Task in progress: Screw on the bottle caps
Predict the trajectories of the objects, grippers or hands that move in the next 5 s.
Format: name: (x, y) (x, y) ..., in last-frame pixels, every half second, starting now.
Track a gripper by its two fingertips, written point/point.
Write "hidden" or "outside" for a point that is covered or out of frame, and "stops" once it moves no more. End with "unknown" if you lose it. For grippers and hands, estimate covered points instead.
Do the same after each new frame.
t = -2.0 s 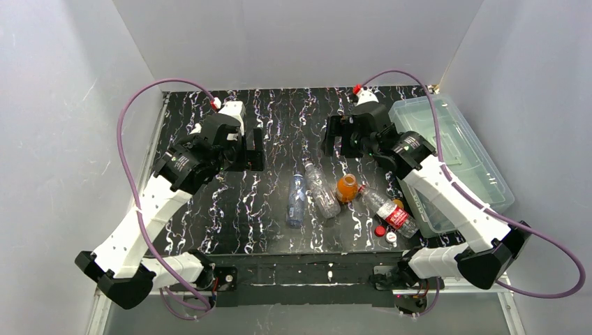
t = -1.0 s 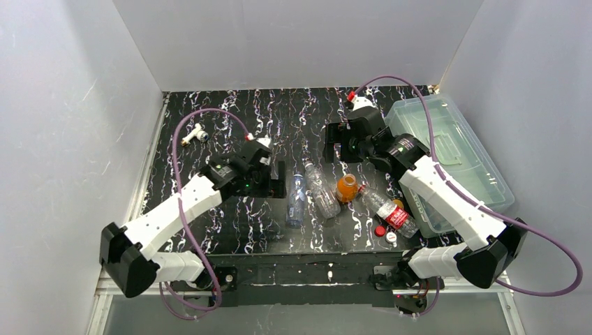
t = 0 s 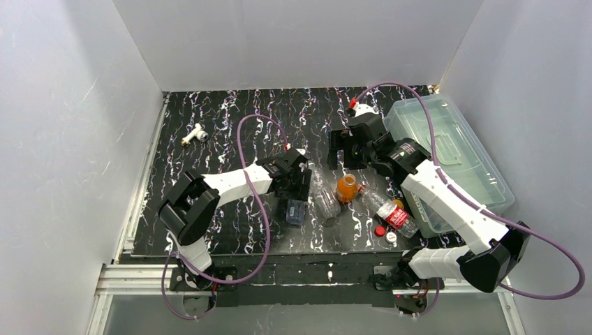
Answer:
blue-tinted bottle: (297, 200) (284, 192) (280, 176) (281, 172) (281, 171) (279, 164) (284, 162) (277, 159) (269, 156) stops
red-labelled bottle: (389, 212) (389, 212) (389, 212) (389, 212) (389, 212) (389, 212) (389, 212) (388, 212) (387, 212) (384, 209) (370, 196)
robot's left gripper: (293, 196)/(307, 199) (283, 181)/(293, 186) (279, 172)/(287, 181) (281, 170)/(288, 181) (270, 166)/(288, 186) (278, 169)/(287, 181) (278, 172)/(287, 183) (267, 169)/(277, 178) (260, 166)/(271, 175) stops
robot's right gripper: (328, 160)/(356, 158) (312, 161)/(338, 160) (283, 159)/(303, 159) (280, 166)/(292, 166) (279, 159)/(291, 160) (281, 157)/(292, 159) (296, 159)/(318, 163) (356, 198)/(384, 209) (390, 216)/(414, 234) (394, 207)/(416, 226) (376, 187)/(396, 205)

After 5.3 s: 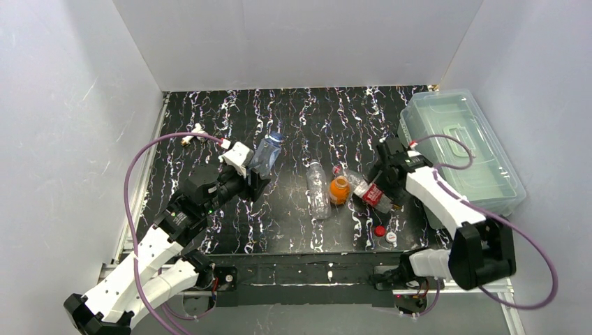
blue-tinted bottle: (265, 156) (266, 158) (268, 159) (269, 160) (273, 163) (275, 165) (274, 165) (265, 164) (246, 166) (243, 178) (246, 182)
clear bottle: (318, 191) (316, 190) (315, 190) (315, 190) (314, 190) (314, 190) (314, 190) (312, 190) (307, 191) stops
white bottle cap: (391, 237) hidden hidden hidden hidden hidden hidden hidden hidden (291, 174) hidden
robot's left gripper: (259, 168)/(271, 177) (260, 168)/(271, 177) (260, 168)/(271, 177) (262, 169)/(272, 179) (265, 172)/(276, 182) (269, 175)/(279, 185) (268, 175)/(279, 185) (268, 175)/(278, 186) (245, 174)/(258, 177) (241, 187)/(254, 185) (245, 191)/(257, 189)
robot's right gripper: (371, 183)/(392, 201) (379, 194)/(403, 211) (385, 233)/(398, 242) (384, 229)/(395, 240) (386, 222)/(396, 240) (390, 222)/(398, 241) (391, 228)/(395, 237) (376, 203)/(381, 211) (314, 166)/(322, 170) (281, 168)/(299, 169) (285, 168)/(297, 168)

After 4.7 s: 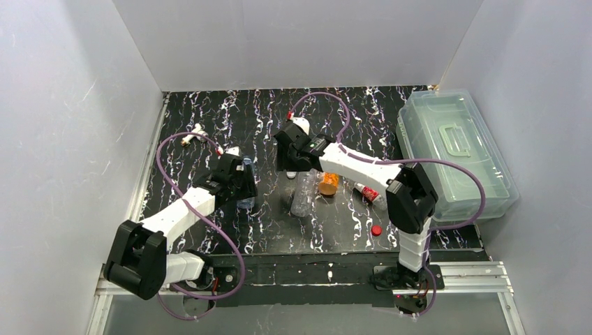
blue-tinted bottle: (246, 183) (246, 181) (244, 178) (242, 173) (241, 173) (252, 164) (254, 157) (253, 166) (250, 167) (252, 169) (255, 170)
white bottle cap: (291, 174) hidden hidden (316, 134) (314, 132) (277, 157) (267, 160) (261, 153) (261, 161) (264, 161) (267, 161)
robot's left gripper: (245, 193)/(257, 191) (245, 189)/(257, 188) (243, 186)/(256, 185) (241, 182)/(254, 182) (239, 182)/(251, 181) (256, 171)/(266, 170) (254, 166)/(265, 165) (253, 176)/(264, 175) (251, 175)/(262, 174) (254, 179)/(265, 177) (257, 179)/(267, 178)
robot's right gripper: (280, 166)/(296, 167) (291, 175)/(297, 175) (292, 152)/(303, 152) (317, 132)/(325, 132) (318, 130)/(318, 130) (273, 162)/(273, 162) (268, 158)/(268, 158) (262, 154)/(262, 154) (259, 162)/(264, 164) (267, 162)/(271, 163) (277, 162)/(277, 162)

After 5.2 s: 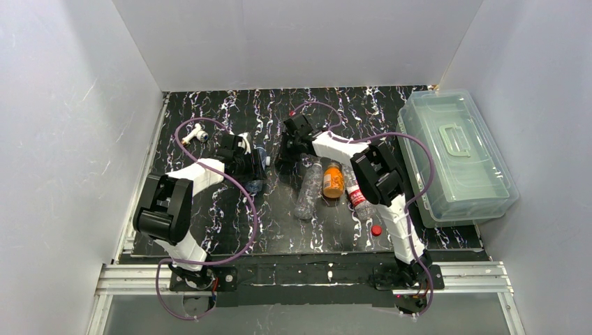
blue-tinted bottle: (256, 170) (259, 170) (261, 168) (247, 152) (234, 147) (230, 149) (241, 153) (269, 160) (287, 165) (291, 167) (291, 169)
white bottle cap: (268, 161) (273, 161) (278, 162) (278, 162) (278, 162) (278, 163) (278, 164) hidden hidden (313, 143) (309, 148)
robot's left gripper: (257, 179)/(267, 178) (262, 179)/(272, 178) (261, 177)/(272, 176) (243, 157)/(255, 158) (229, 157)/(242, 159) (227, 160)/(240, 162) (237, 164)/(249, 169) (264, 164)/(271, 175) (278, 175)/(281, 188) (287, 177)/(289, 189) (289, 178)/(290, 190)
robot's right gripper: (276, 162)/(277, 162) (277, 161)/(278, 161) (292, 157)/(299, 158) (275, 150)/(298, 148) (270, 164)/(286, 159) (272, 163)/(285, 159) (275, 162)/(283, 159) (305, 136)/(314, 136) (323, 138)/(327, 139) (317, 140)/(318, 141) (310, 148)/(312, 148)

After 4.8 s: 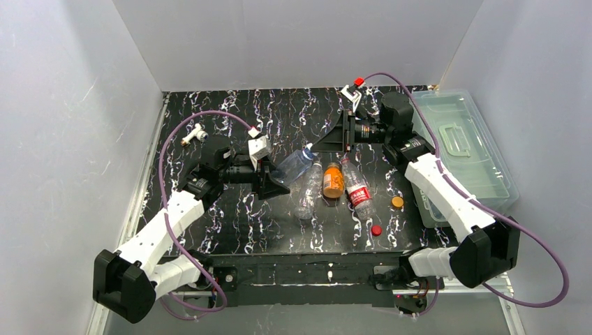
robot's left gripper: (289, 178)/(290, 190) (289, 181)/(290, 193) (290, 184)/(290, 196) (290, 187)/(290, 198) (290, 190)/(290, 200) (290, 188)/(290, 199) (290, 183)/(291, 194) (291, 188)/(292, 199) (287, 187)/(290, 198) (280, 185)/(286, 192) (281, 178)/(288, 184)
robot's right gripper: (310, 148)/(312, 148) (310, 154)/(312, 153) (310, 157)/(312, 154) (309, 158)/(312, 155) (308, 160)/(310, 156) (307, 163)/(310, 158) (304, 175)/(307, 172) (302, 175)/(306, 172) (300, 169)/(306, 166) (294, 173)/(301, 171) (293, 179)/(299, 176)

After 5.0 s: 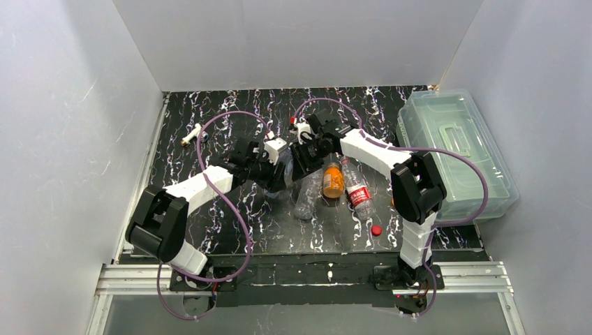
blue-tinted bottle: (281, 172) (282, 172) (282, 173) (282, 177) (283, 182) (283, 182) (283, 181) (278, 167) (275, 152) (285, 174) (286, 187)
robot's left gripper: (280, 180)/(287, 187) (281, 173)/(288, 180) (282, 176)/(286, 186) (284, 190)/(287, 202) (285, 192)/(287, 204) (285, 193)/(287, 205) (284, 192)/(287, 204) (269, 166)/(277, 176) (268, 154)/(276, 164) (287, 192)/(288, 204) (288, 204)/(288, 215)
robot's right gripper: (292, 179)/(299, 177) (295, 171)/(308, 165) (297, 127)/(317, 119) (292, 158)/(304, 144) (289, 169)/(300, 155) (288, 167)/(296, 156) (289, 164)/(293, 159) (280, 140)/(288, 140) (275, 129)/(299, 132) (299, 152)/(315, 140) (292, 178)/(299, 165)

